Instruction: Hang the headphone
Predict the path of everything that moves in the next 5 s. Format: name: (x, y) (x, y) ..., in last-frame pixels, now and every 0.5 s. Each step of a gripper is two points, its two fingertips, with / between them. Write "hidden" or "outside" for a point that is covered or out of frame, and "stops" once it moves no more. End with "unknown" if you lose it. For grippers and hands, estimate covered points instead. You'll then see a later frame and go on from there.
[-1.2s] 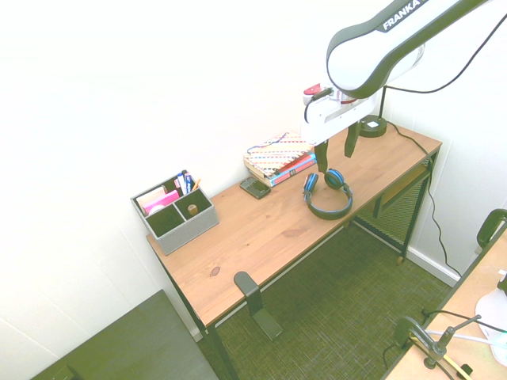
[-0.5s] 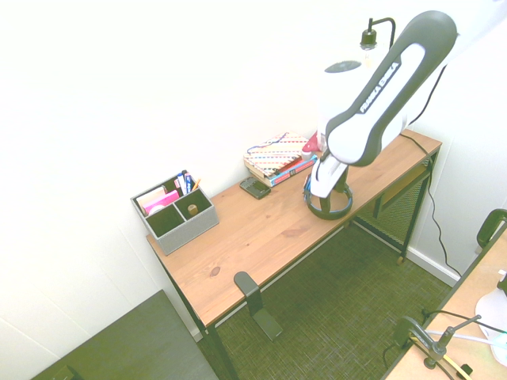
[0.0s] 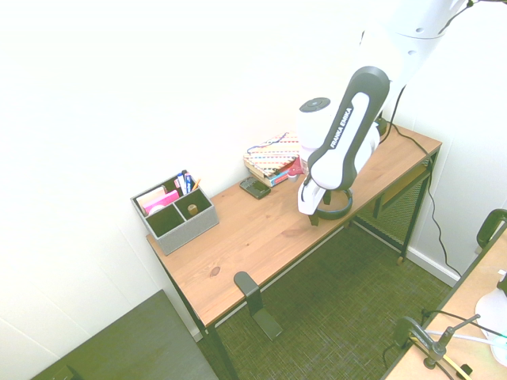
black and blue headphones: (328, 194) (328, 194) (331, 193) (334, 193) (344, 194) (347, 204) (328, 278) (306, 306) (285, 326) (283, 332) (273, 336)
robot gripper: (314, 226)/(327, 204) (314, 219)/(326, 199) (318, 217)/(326, 204) (322, 216)/(327, 210) (327, 215)/(332, 211) (319, 229)/(325, 225) (294, 291)/(300, 287) (272, 316)/(279, 312) (251, 335)/(257, 331) (255, 339)/(280, 325) (254, 315)/(278, 299)

